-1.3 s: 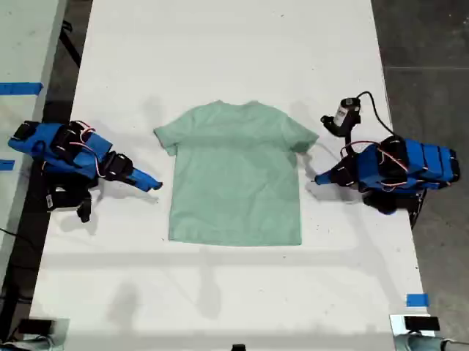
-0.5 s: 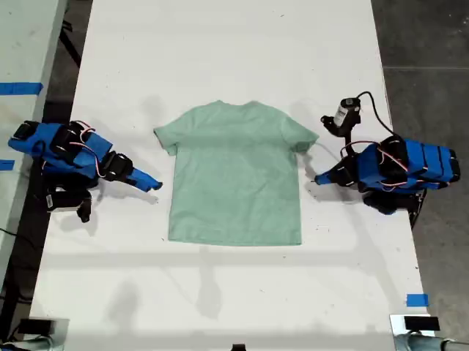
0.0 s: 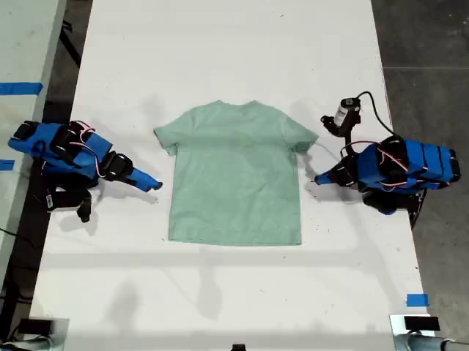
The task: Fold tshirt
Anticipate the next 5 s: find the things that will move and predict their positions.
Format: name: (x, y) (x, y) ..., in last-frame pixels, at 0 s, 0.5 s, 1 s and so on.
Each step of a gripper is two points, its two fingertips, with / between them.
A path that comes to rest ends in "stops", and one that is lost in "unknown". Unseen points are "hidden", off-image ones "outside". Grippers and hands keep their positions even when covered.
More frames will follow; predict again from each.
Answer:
robot's left gripper: (149, 194)/(156, 193) (149, 194)/(156, 193) (149, 194)/(156, 193) (149, 194)/(156, 193) (135, 213)/(131, 221) (154, 194)/(159, 190) (154, 168)/(154, 167) (139, 114)/(143, 112) (150, 88)/(169, 88) (155, 97)/(175, 100) (156, 100)/(176, 103)
robot's right gripper: (317, 179)/(317, 179) (317, 179)/(317, 179) (317, 179)/(317, 179) (317, 179)/(317, 179) (317, 183)/(317, 183) (323, 169)/(323, 169) (326, 140)/(324, 140) (329, 123)/(317, 124) (331, 120)/(314, 124) (324, 120)/(308, 125) (326, 129)/(309, 134)

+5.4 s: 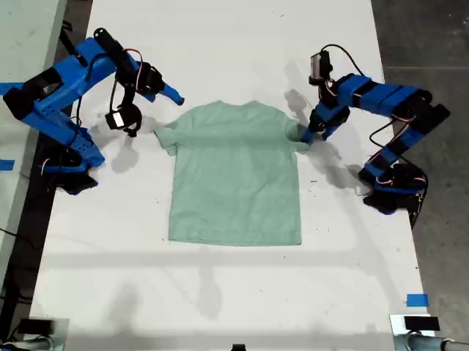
mint green t-shirt: (236, 173) (235, 173) (234, 174) (234, 174) (233, 174) (233, 175) (226, 171) (214, 163) (217, 166) stops
robot's left gripper: (156, 100)/(176, 103) (155, 105)/(175, 108) (155, 105)/(175, 108) (155, 106)/(175, 107) (157, 109)/(177, 111) (161, 122)/(181, 126) (166, 128)/(170, 129) (166, 109)/(167, 109) (207, 118)/(209, 118) (199, 117)/(218, 122) (182, 169)/(202, 175)
robot's right gripper: (325, 137)/(311, 141) (318, 135)/(317, 135) (312, 122)/(311, 122) (263, 126)/(263, 127) (253, 136)/(233, 142) (282, 124)/(267, 130) (295, 124)/(283, 129) (302, 131)/(295, 134) (303, 132)/(295, 135) (301, 137)/(289, 142) (299, 174)/(286, 181)

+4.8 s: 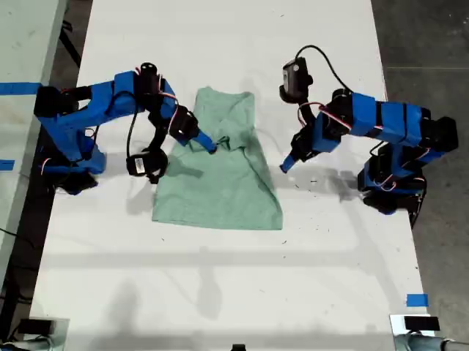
robot's left gripper: (188, 144)/(207, 149) (173, 197)/(193, 201) (165, 202)/(183, 204) (164, 203)/(182, 205) (164, 204)/(182, 206) (164, 204)/(182, 206) (167, 202)/(185, 204) (169, 200)/(187, 202) (155, 198)/(174, 200) (160, 207)/(179, 211) (160, 212)/(168, 214)
robot's right gripper: (301, 158)/(288, 165) (296, 193)/(283, 200) (291, 210)/(274, 217) (286, 211)/(271, 214) (275, 214)/(274, 214) (278, 210)/(277, 211) (241, 213)/(240, 213) (225, 201)/(208, 206) (243, 187)/(228, 191) (246, 184)/(232, 189) (251, 188)/(238, 193)

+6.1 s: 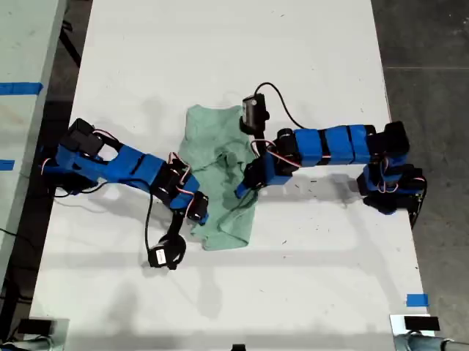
mint green t-shirt: (218, 175) (218, 175) (218, 175) (218, 175) (218, 175) (218, 175) (218, 175) (219, 177) (219, 180) (220, 182) (223, 195)
robot's left gripper: (202, 222)/(202, 222) (218, 221)/(233, 228) (192, 217)/(211, 223) (179, 227)/(195, 226) (178, 233)/(198, 228) (196, 238)/(215, 232) (200, 242)/(217, 238) (206, 242)/(223, 238) (209, 239)/(211, 238) (211, 247)/(212, 247) (194, 266)/(194, 266)
robot's right gripper: (255, 188)/(242, 193) (255, 190)/(243, 195) (265, 195)/(253, 201) (281, 218)/(264, 224) (281, 222)/(259, 227) (265, 222)/(245, 228) (257, 225)/(238, 231) (254, 228)/(236, 233) (249, 230)/(244, 231) (250, 239)/(249, 239) (250, 244)/(250, 244)

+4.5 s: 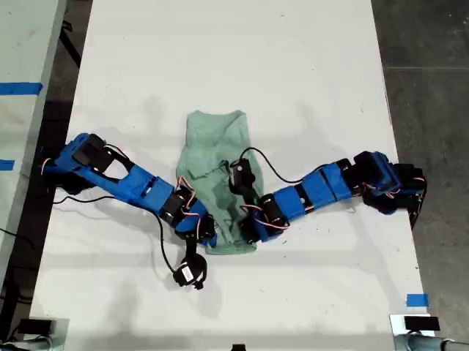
mint green t-shirt: (220, 182) (223, 195) (221, 176) (222, 171) (223, 169) stops
robot's left gripper: (211, 247)/(212, 247) (194, 266)/(194, 266) (192, 199)/(192, 199) (206, 152)/(207, 152) (191, 131)/(212, 121) (176, 152)/(183, 149) (164, 181)/(164, 180) (165, 187)/(165, 187) (159, 168)/(159, 168) (160, 169)/(165, 163) (160, 169)/(165, 163)
robot's right gripper: (250, 239)/(249, 239) (250, 244)/(250, 244) (238, 190)/(238, 191) (242, 155)/(241, 155) (261, 137)/(239, 142) (300, 146)/(296, 146) (318, 168)/(318, 168) (259, 165)/(259, 165) (230, 160)/(230, 160) (250, 118)/(250, 118) (312, 160)/(312, 160)

